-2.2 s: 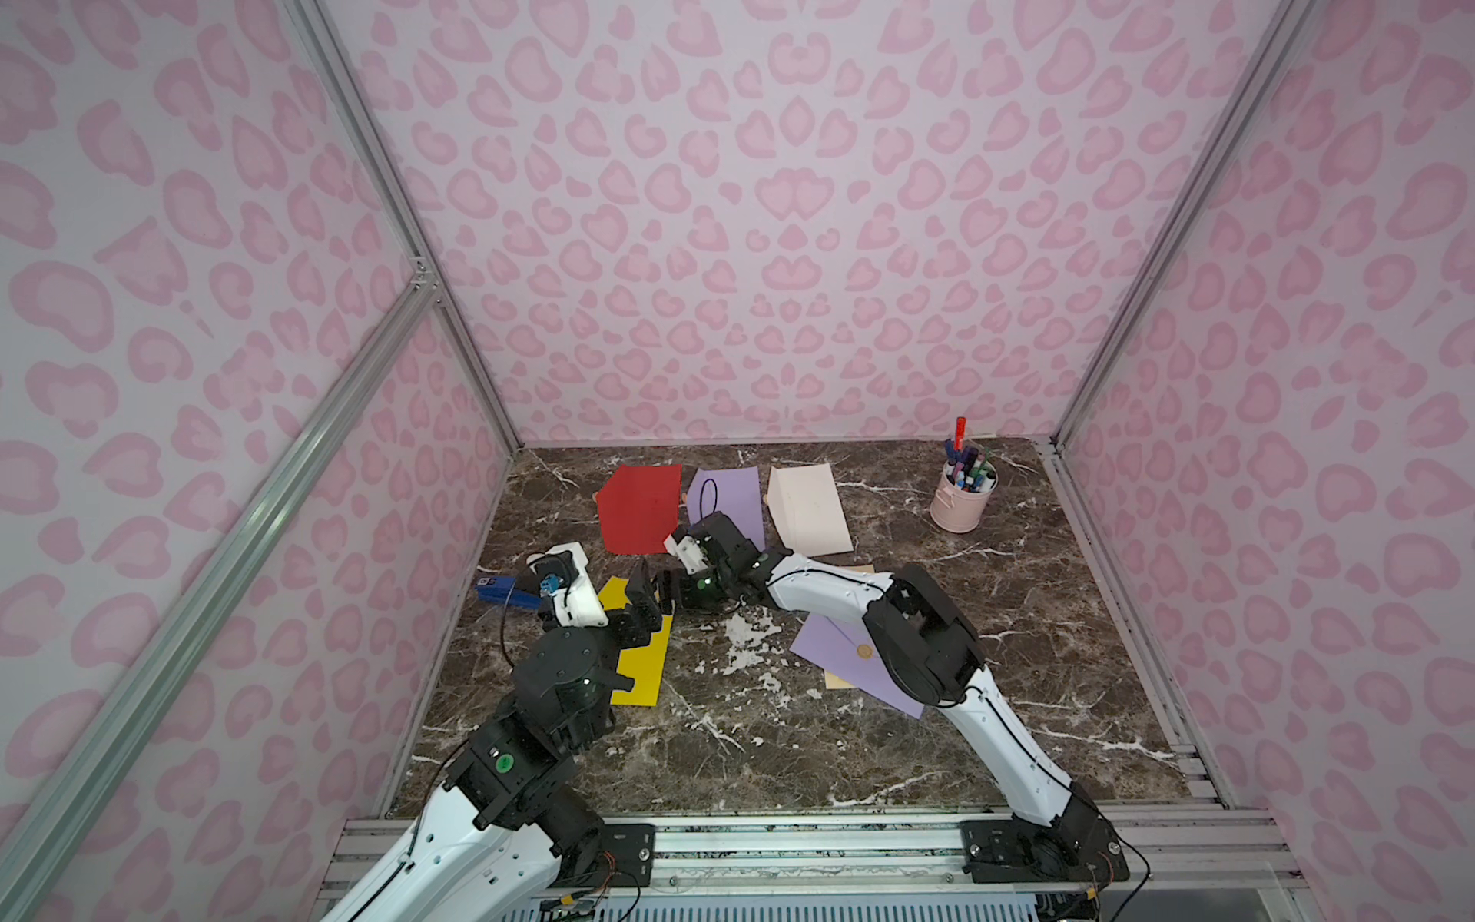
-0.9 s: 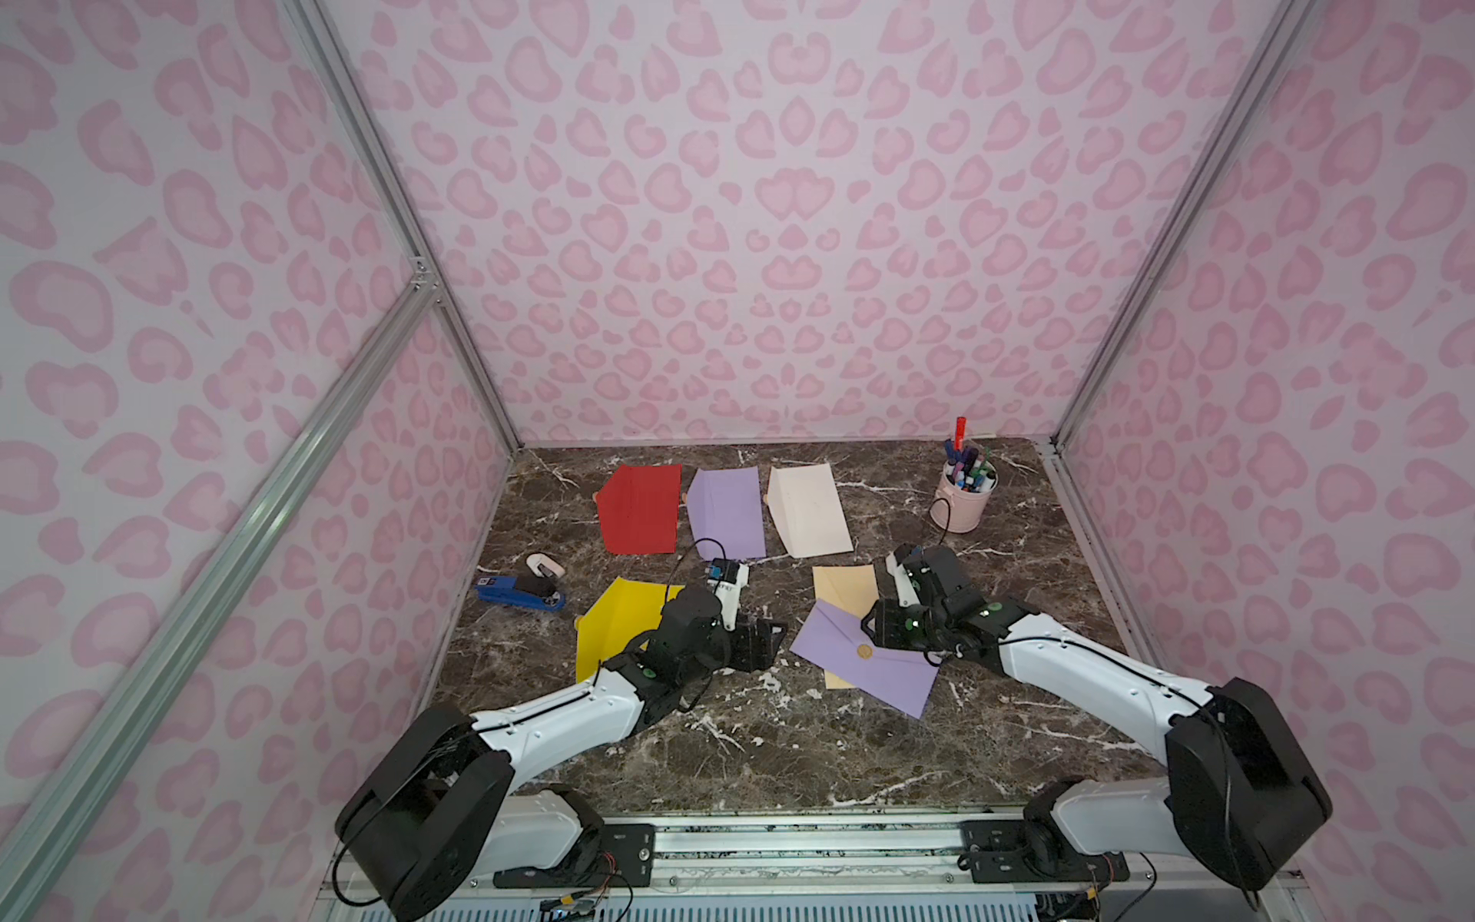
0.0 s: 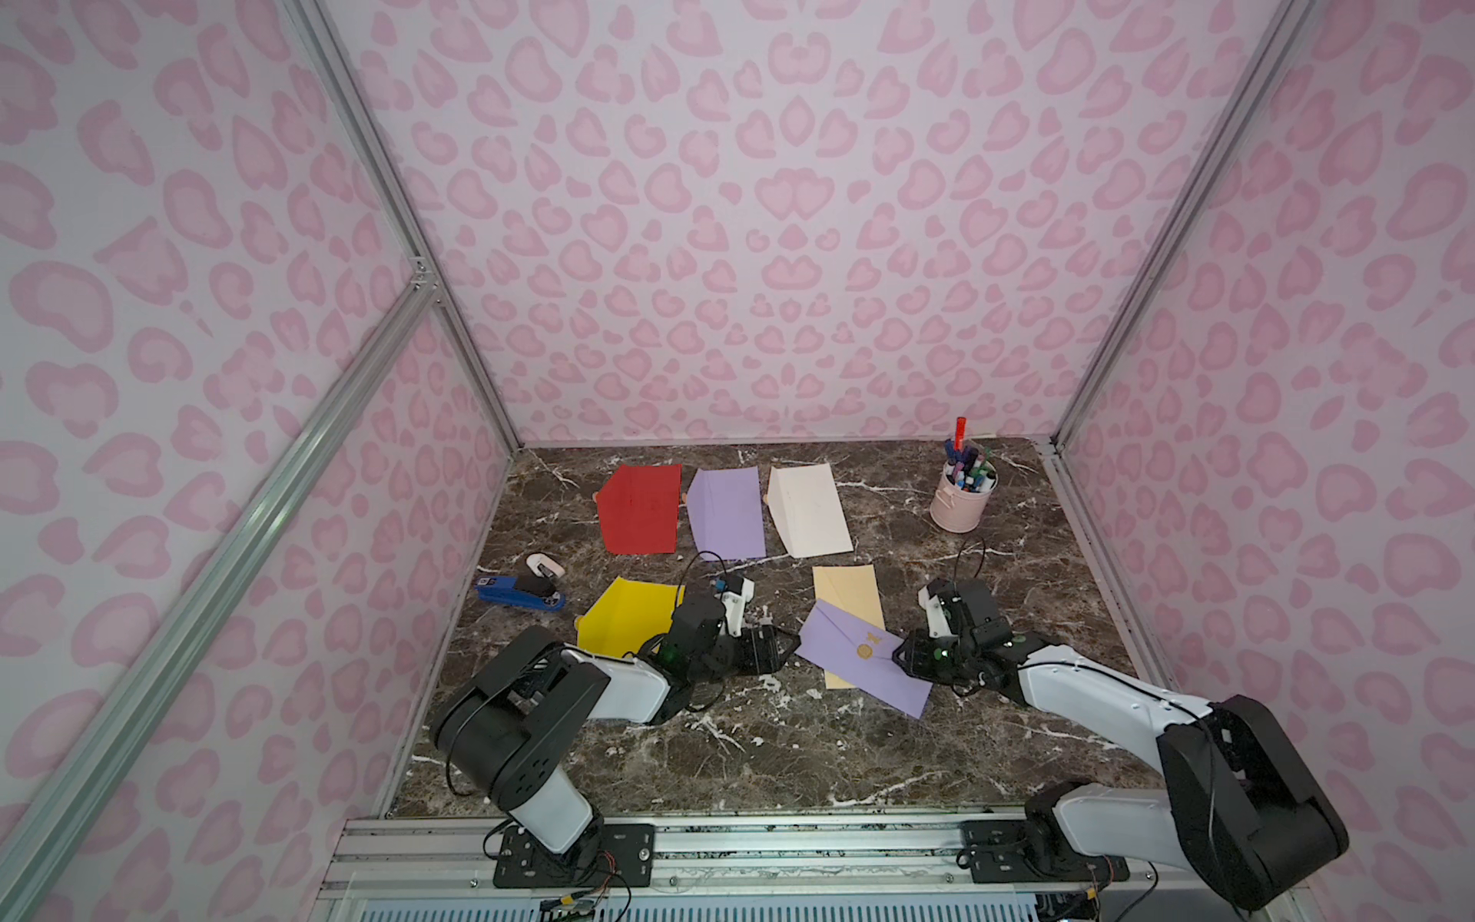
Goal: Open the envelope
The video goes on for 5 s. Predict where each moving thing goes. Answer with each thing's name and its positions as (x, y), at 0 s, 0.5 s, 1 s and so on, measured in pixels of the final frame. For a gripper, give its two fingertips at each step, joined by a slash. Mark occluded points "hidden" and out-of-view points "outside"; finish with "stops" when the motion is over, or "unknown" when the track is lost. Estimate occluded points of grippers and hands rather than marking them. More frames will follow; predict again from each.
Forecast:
lavender envelope with gold seal: (864, 659) (862, 657) (860, 657) (862, 651) (867, 636) (865, 618) (864, 622) (867, 637) (862, 642) (857, 620) (857, 596)
robot's left gripper: (769, 644)/(799, 642) (778, 647)/(806, 644) (796, 651)/(817, 649) (816, 638)/(820, 638) (825, 621)/(826, 621) (825, 598)/(826, 599) (818, 615)/(818, 616) (820, 608)/(820, 609) (807, 584)/(818, 611) (753, 551)/(784, 583) (752, 553)/(784, 574)
robot's right gripper: (893, 656)/(905, 659) (894, 661)/(905, 664) (891, 660)/(901, 662) (890, 659)/(899, 662) (881, 622)/(896, 624) (885, 590)/(904, 581) (878, 587)/(894, 567) (850, 618)/(852, 611) (838, 618)/(838, 618) (855, 572)/(855, 572) (856, 548)/(856, 548)

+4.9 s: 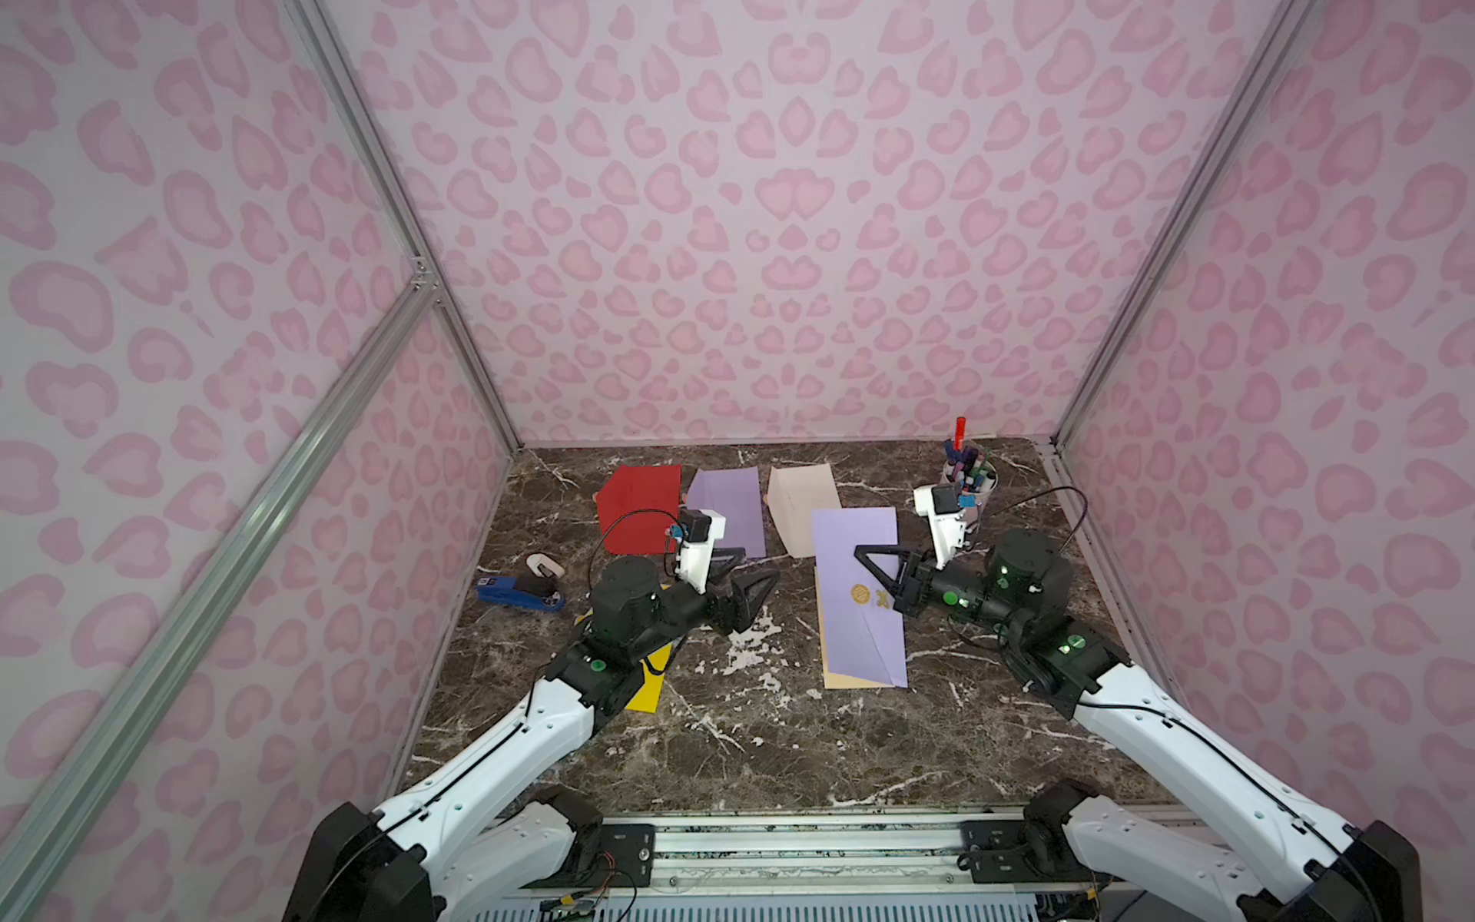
lavender envelope with gold seal: (857, 597) (857, 592) (862, 599) (847, 601) (837, 600) (836, 594) (835, 605) (827, 617) stops
robot's left gripper: (746, 552)/(778, 574) (770, 559)/(796, 581) (786, 559)/(807, 585) (799, 571)/(813, 598) (819, 590)/(820, 596) (823, 590)/(824, 591) (818, 598)/(818, 599) (813, 619)/(813, 621) stops
robot's right gripper: (857, 550)/(857, 550) (857, 546)/(857, 546) (863, 552)/(863, 552) (848, 551)/(848, 551) (831, 556)/(831, 556) (832, 560)/(836, 556) (843, 585)/(849, 572) (844, 602)/(848, 591) (844, 608)/(845, 604) (836, 606)/(836, 605) (830, 596)/(830, 596)

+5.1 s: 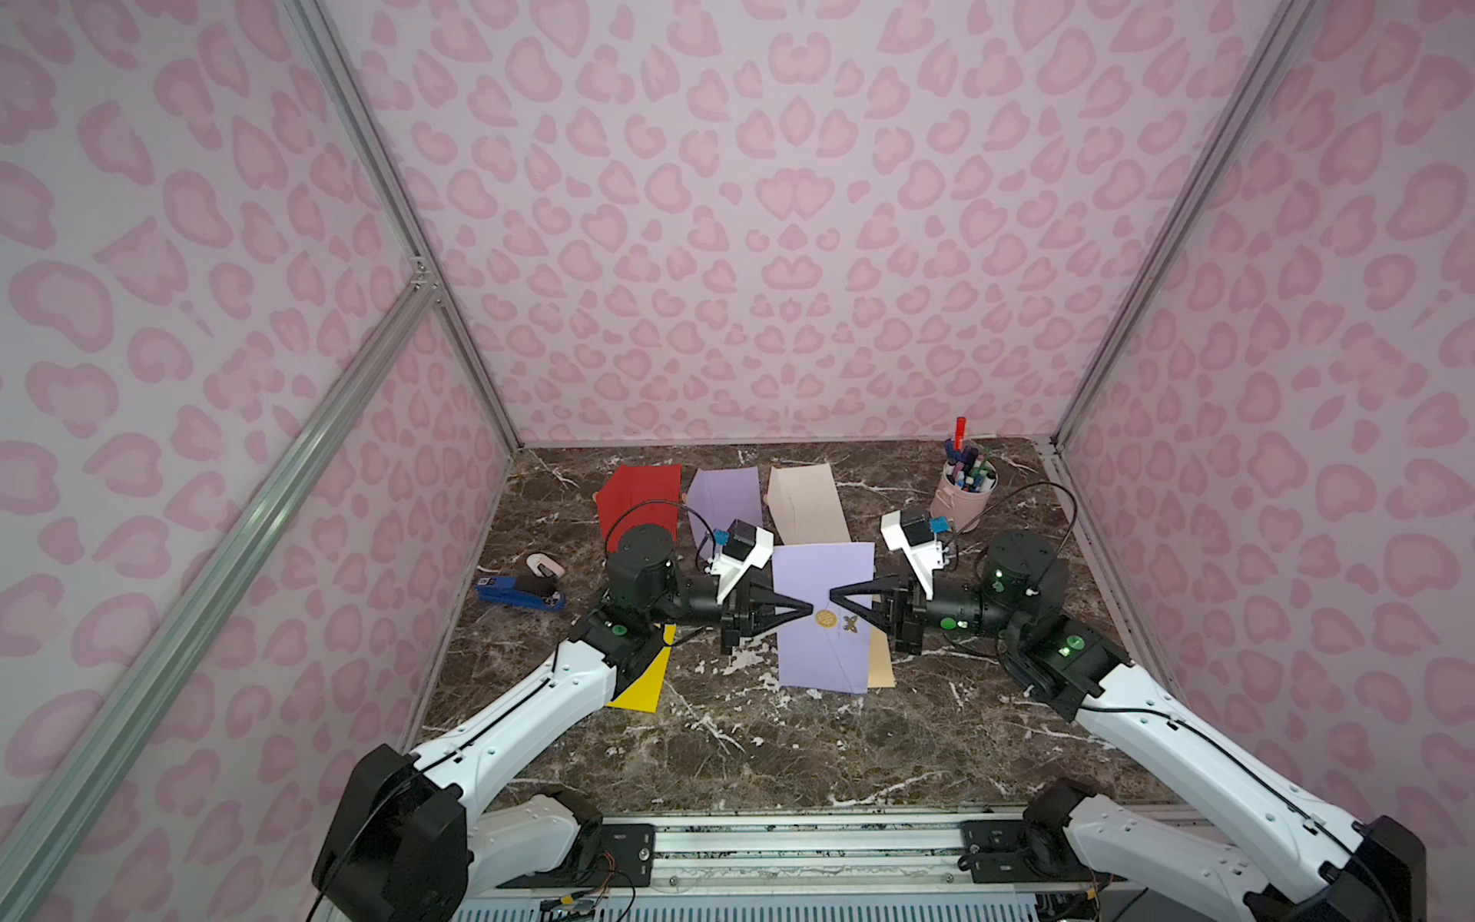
lavender envelope with gold seal: (823, 615) (814, 595) (748, 532) (741, 498) (735, 496) (738, 497) (741, 498) (745, 497) (749, 514) (755, 607) (768, 617)
robot's left gripper: (812, 610)/(812, 611) (803, 596)/(803, 598) (734, 534)/(735, 535) (727, 502)/(727, 503) (722, 501)/(722, 502) (721, 505)/(722, 506) (717, 503)/(723, 514) (719, 510)/(722, 514) (661, 495)/(705, 511) (660, 510)/(707, 528) (747, 554)/(775, 603)
robot's right gripper: (830, 595)/(830, 595) (824, 599)/(830, 577) (854, 575)/(866, 564) (821, 554)/(823, 543) (803, 541)/(805, 532) (785, 536)/(785, 536) (790, 534)/(790, 534) (792, 536)/(792, 536) (797, 524)/(797, 524) (786, 629)/(786, 629) (806, 629)/(806, 629)

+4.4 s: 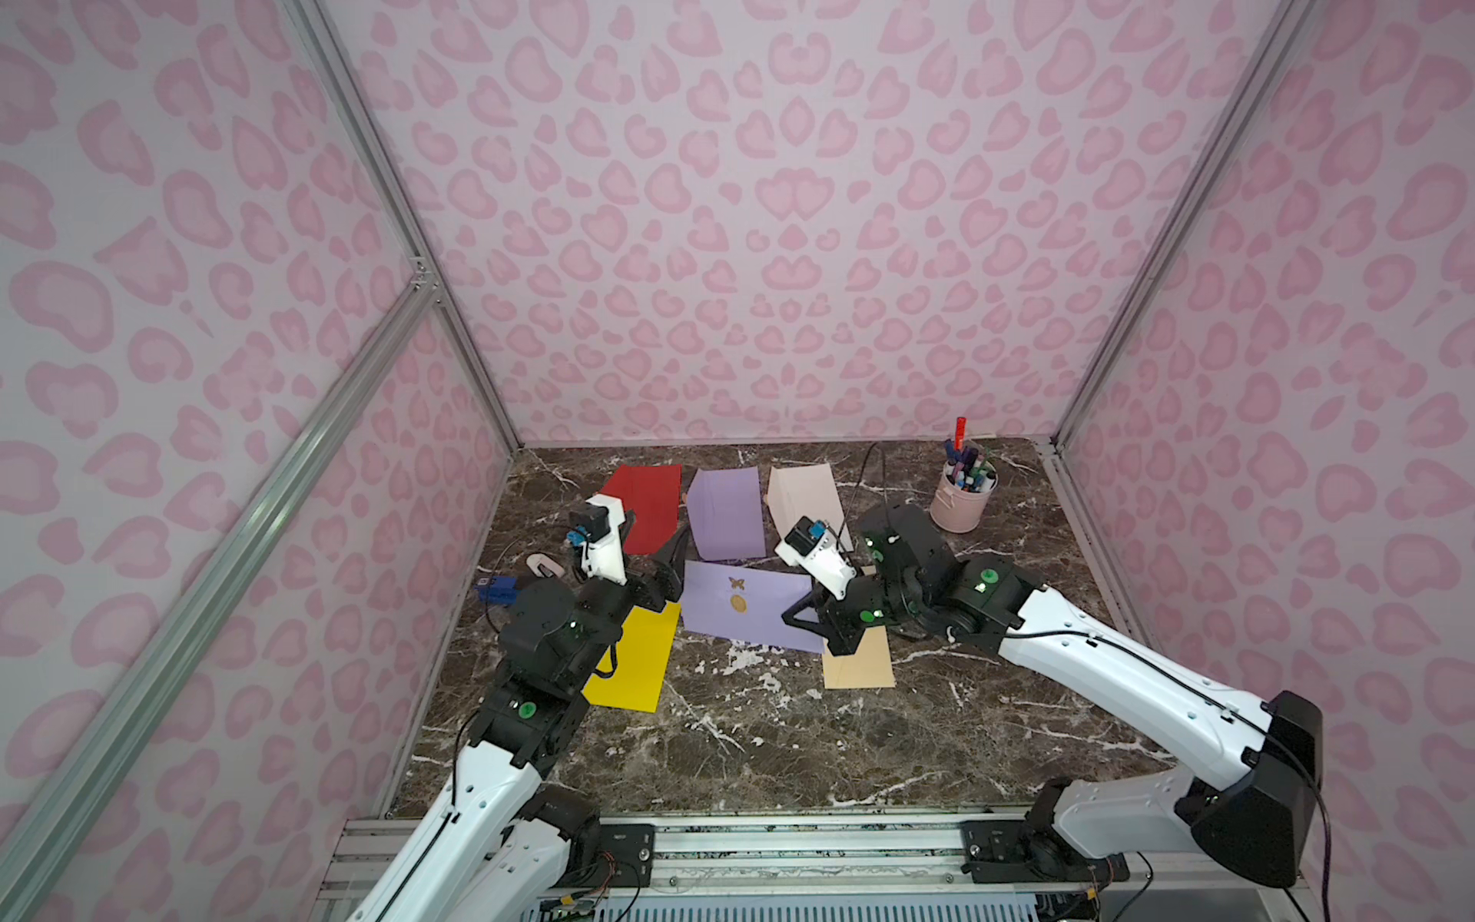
lavender envelope with gold seal: (754, 606) (767, 616) (779, 624) (782, 623) (760, 633) (723, 593) (717, 566) (724, 559) (733, 554) (746, 548) (763, 536)
robot's left gripper: (638, 512)/(690, 527) (740, 549)/(770, 596) (770, 575)/(785, 612) (790, 601)/(794, 616) (798, 618)/(798, 620) (721, 560)/(722, 561) (704, 531)/(705, 532) (707, 531)/(708, 532) (707, 532)/(708, 533) (661, 514)/(692, 524) (700, 550)/(736, 565)
robot's right gripper: (785, 617)/(785, 617) (803, 630)/(803, 630) (803, 639)/(803, 639) (821, 635)/(821, 635) (816, 618)/(816, 618) (840, 542)/(875, 507) (779, 575)/(785, 538) (750, 556)/(750, 537) (734, 551)/(734, 551) (754, 532)/(754, 532) (768, 520)/(768, 520)

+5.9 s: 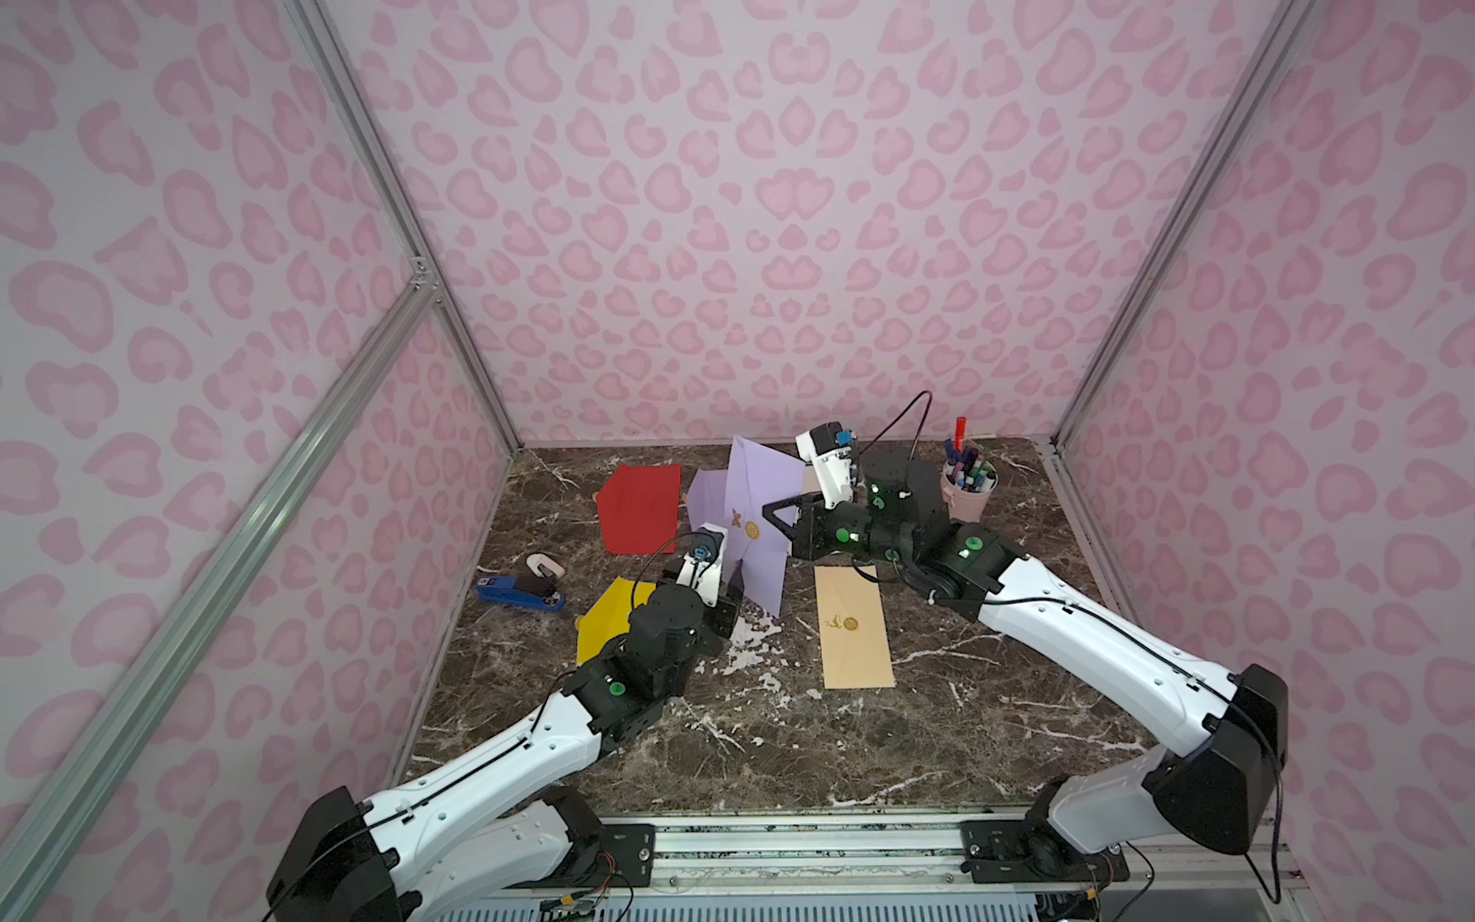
lavender envelope with gold seal: (763, 523) (761, 527) (753, 530) (749, 530) (745, 532) (741, 534) (738, 535) (736, 536) (735, 537) (731, 539) (727, 550)
robot's left gripper: (701, 549)/(739, 562) (693, 546)/(731, 556) (690, 545)/(728, 554) (690, 542)/(726, 551) (687, 543)/(719, 549) (679, 544)/(712, 550) (676, 544)/(709, 549) (670, 545)/(705, 549) (666, 546)/(701, 549) (656, 544)/(693, 545) (645, 542)/(682, 541)
robot's right gripper: (764, 511)/(764, 511) (759, 515)/(759, 515) (752, 517)/(752, 517) (748, 519)/(748, 519) (747, 519)/(747, 519) (744, 522)/(744, 522) (744, 522)/(744, 522) (744, 526)/(744, 526) (743, 531)/(743, 531) (740, 535)/(740, 535) (742, 551)/(742, 551)

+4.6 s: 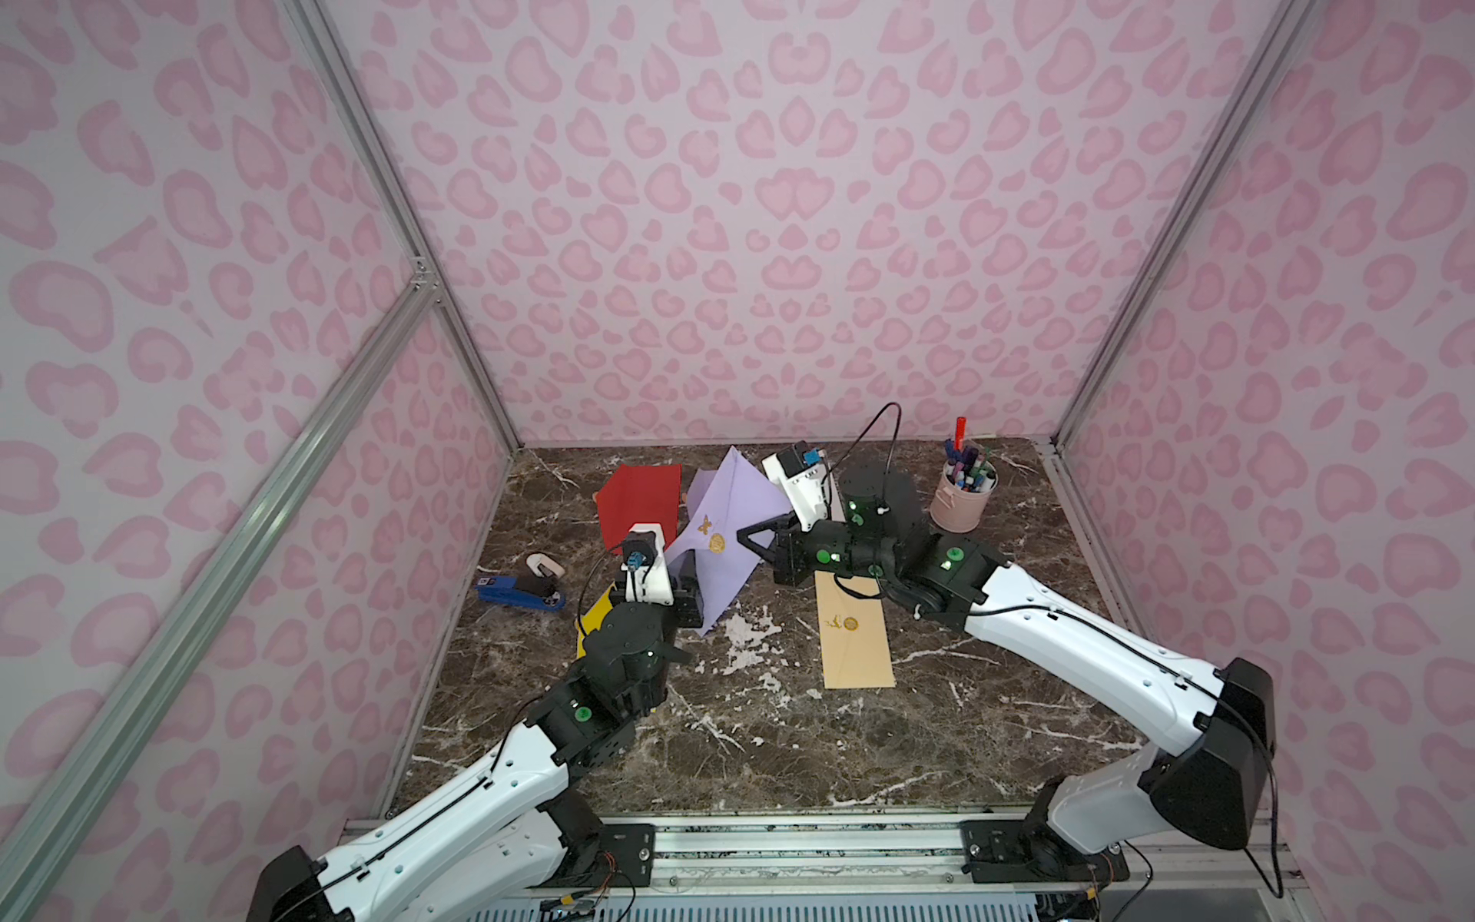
lavender envelope with gold seal: (731, 539) (726, 553) (728, 580) (726, 604) (723, 619) (728, 639) stops
robot's left gripper: (654, 544)/(690, 545) (643, 542)/(681, 541) (625, 545)/(669, 541) (626, 545)/(670, 541) (577, 545)/(626, 534) (575, 559)/(625, 548) (572, 565)/(624, 553) (576, 564)/(627, 553) (578, 563)/(629, 552) (710, 555)/(748, 563) (804, 588)/(829, 596)
robot's right gripper: (739, 537)/(739, 537) (742, 551)/(742, 551) (741, 588)/(741, 588) (728, 620)/(728, 620) (756, 598)/(756, 598) (750, 625)/(750, 625) (750, 614)/(751, 614) (750, 615)/(763, 609) (767, 609)/(787, 602) (824, 619)/(846, 616) (864, 587)/(887, 589)

